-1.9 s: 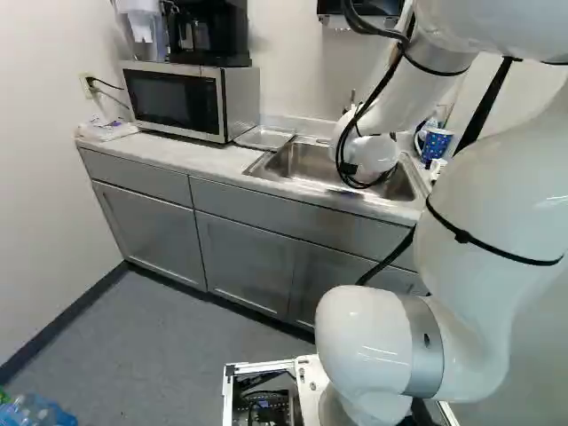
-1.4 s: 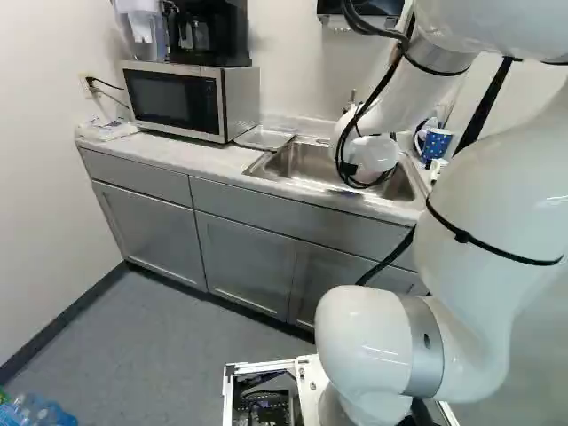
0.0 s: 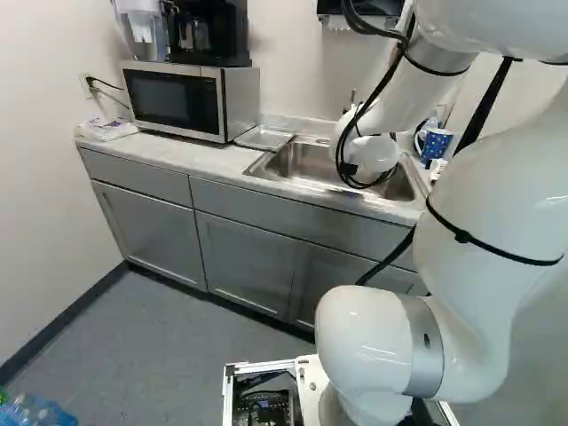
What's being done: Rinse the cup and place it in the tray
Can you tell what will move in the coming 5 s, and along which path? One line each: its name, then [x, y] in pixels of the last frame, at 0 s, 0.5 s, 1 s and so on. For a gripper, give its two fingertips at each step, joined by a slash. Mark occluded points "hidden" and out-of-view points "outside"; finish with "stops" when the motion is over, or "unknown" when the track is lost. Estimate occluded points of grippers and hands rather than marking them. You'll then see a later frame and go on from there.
robot gripper: [345, 139]/[367, 142] [345, 139]/[367, 142] [345, 139]/[367, 142] [345, 139]/[367, 142] [337, 138]/[359, 141] [327, 133]/[348, 136] [317, 125]/[338, 128] [308, 115]/[329, 118] [298, 108]/[319, 112] [296, 105]/[315, 114] [298, 103]/[313, 117]

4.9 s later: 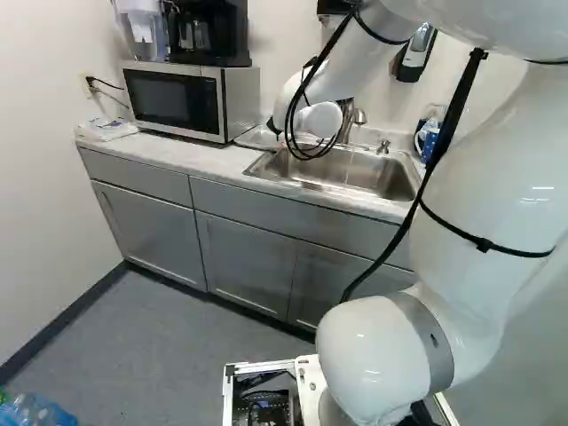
robot gripper: [297, 103]/[313, 116] [300, 102]/[311, 118] [303, 100]/[308, 120] [306, 99]/[305, 120] [309, 100]/[301, 119] [311, 102]/[299, 119] [312, 102]/[298, 118] [312, 102]/[298, 118] [312, 102]/[298, 118] [311, 101]/[300, 119] [308, 100]/[302, 119]

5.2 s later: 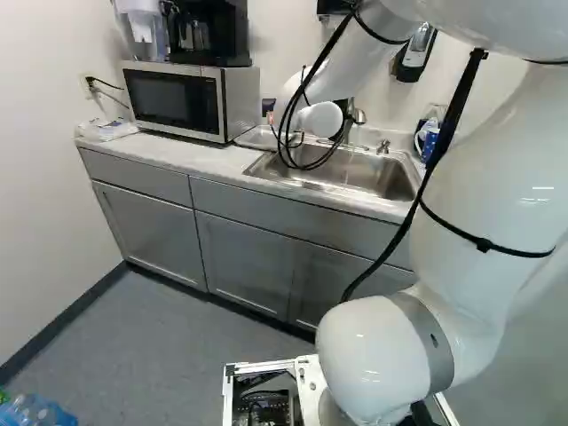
robot gripper: [307, 99]/[304, 120] [304, 99]/[306, 120] [302, 100]/[309, 120] [299, 102]/[311, 118] [296, 104]/[314, 115] [296, 106]/[315, 113] [295, 109]/[316, 111] [288, 108]/[309, 110] [282, 107]/[303, 109] [274, 111]/[293, 112] [265, 114]/[284, 115]

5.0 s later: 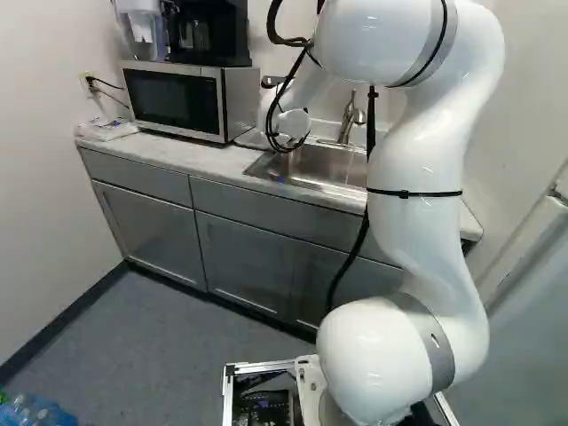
robot gripper: [265, 114]/[284, 115] [264, 118]/[283, 119] [263, 121]/[282, 122] [261, 121]/[285, 122] [260, 118]/[286, 120] [260, 113]/[287, 115] [261, 107]/[288, 108] [262, 99]/[290, 101] [265, 91]/[293, 93] [271, 84]/[298, 86] [277, 78]/[304, 79]

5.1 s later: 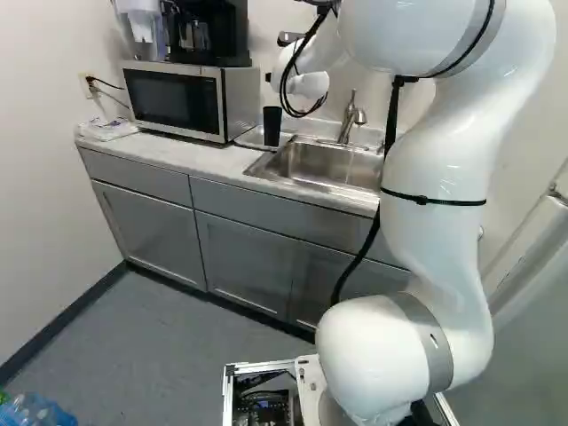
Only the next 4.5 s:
robot gripper: [278, 76]/[305, 78] [287, 69]/[314, 71] [297, 68]/[325, 70] [308, 69]/[336, 71] [319, 69]/[347, 72] [328, 76]/[353, 79] [333, 80]/[356, 83] [336, 81]/[356, 84] stops

